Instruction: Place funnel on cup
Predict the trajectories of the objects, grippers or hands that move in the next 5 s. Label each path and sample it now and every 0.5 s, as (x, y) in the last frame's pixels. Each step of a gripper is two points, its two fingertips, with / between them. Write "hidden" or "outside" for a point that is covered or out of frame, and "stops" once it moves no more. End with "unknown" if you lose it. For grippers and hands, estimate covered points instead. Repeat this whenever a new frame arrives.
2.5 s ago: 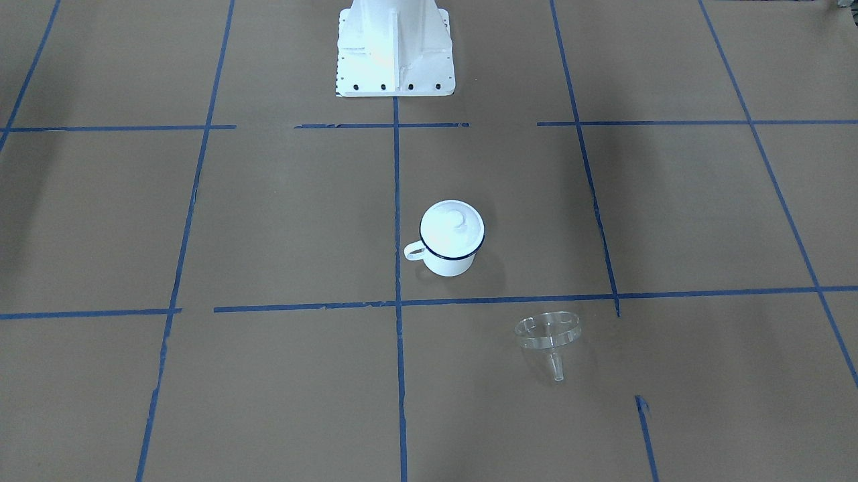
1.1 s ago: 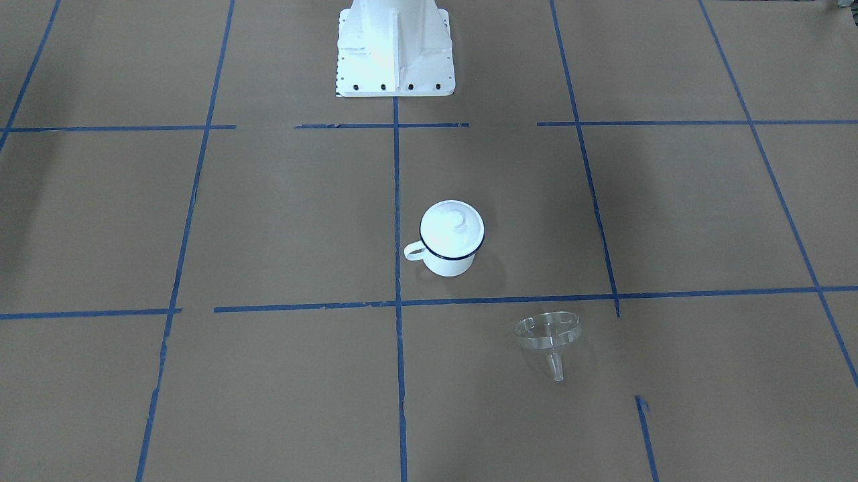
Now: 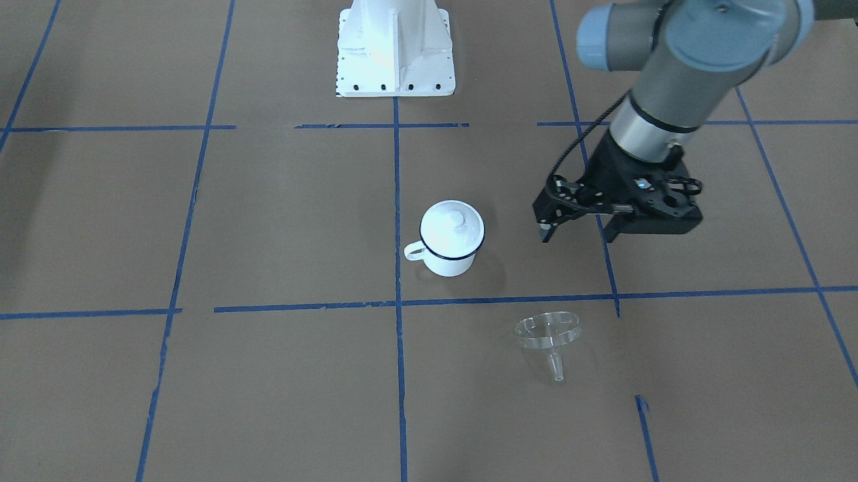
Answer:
white round lid: (452, 225) (452, 225) (452, 225) (452, 225) (452, 225) (452, 225) (452, 225) (451, 225) (451, 218) (453, 192) (455, 165)
robot's left gripper: (602, 240)/(543, 239) (500, 225)/(445, 234) (484, 223)/(432, 233) (475, 217)/(425, 226) (477, 217)/(427, 225) (476, 218)/(433, 226) (464, 221)/(441, 226) (462, 220)/(442, 223) (464, 204)/(444, 207) (481, 171)/(461, 173) (467, 152)/(450, 155)

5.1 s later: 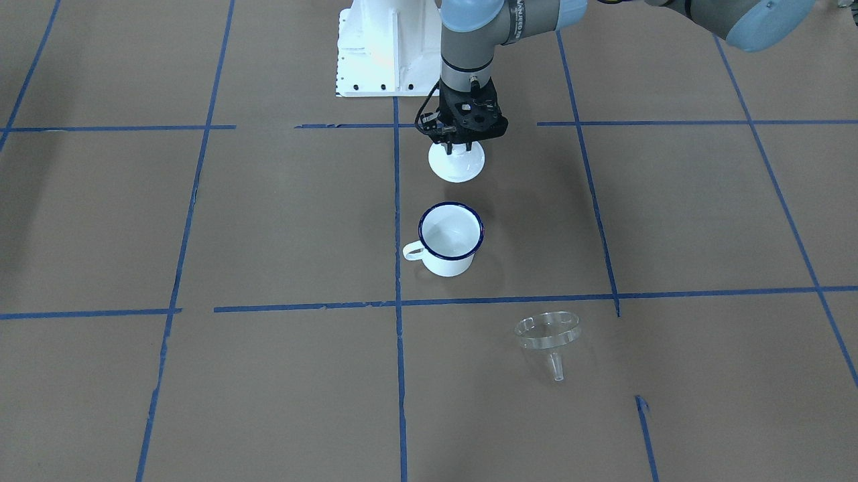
robot's left gripper: (465, 150)/(448, 153) (466, 156)/(450, 159) (467, 159)/(451, 162) (477, 154)/(439, 160) (519, 180)/(473, 191) (549, 243)/(524, 262) (550, 293)/(561, 321) (532, 286)/(544, 316) (556, 306)/(576, 333) (558, 319)/(578, 346) (560, 329)/(575, 350)

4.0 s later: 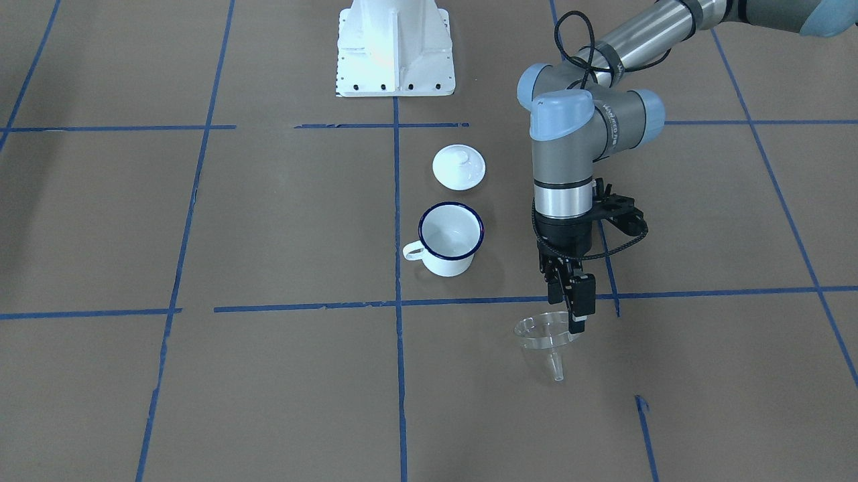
clear funnel: (548, 340) (548, 340) (548, 339) (542, 316) (536, 293) (516, 259) (493, 224) (471, 206) (454, 216) (453, 223) (453, 224)
robot's left gripper: (557, 306)/(576, 333) (558, 319)/(578, 346) (560, 330)/(575, 350) (563, 338)/(564, 340) (547, 310)/(547, 311) (515, 241)/(514, 243) (469, 212)/(467, 213) (434, 225)/(432, 227) (424, 231)/(423, 233) stops

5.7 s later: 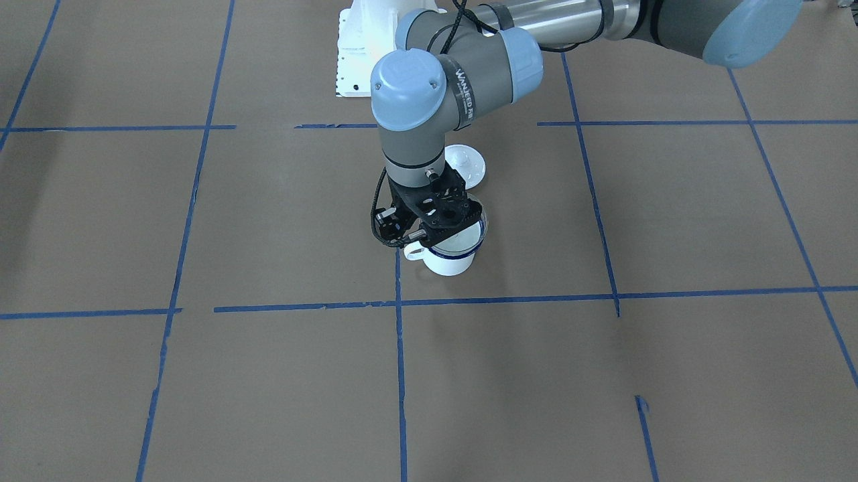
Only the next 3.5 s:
robot's left gripper: (442, 224)/(402, 244) (535, 210)/(476, 220) (824, 220)/(748, 214) outside outside outside outside outside

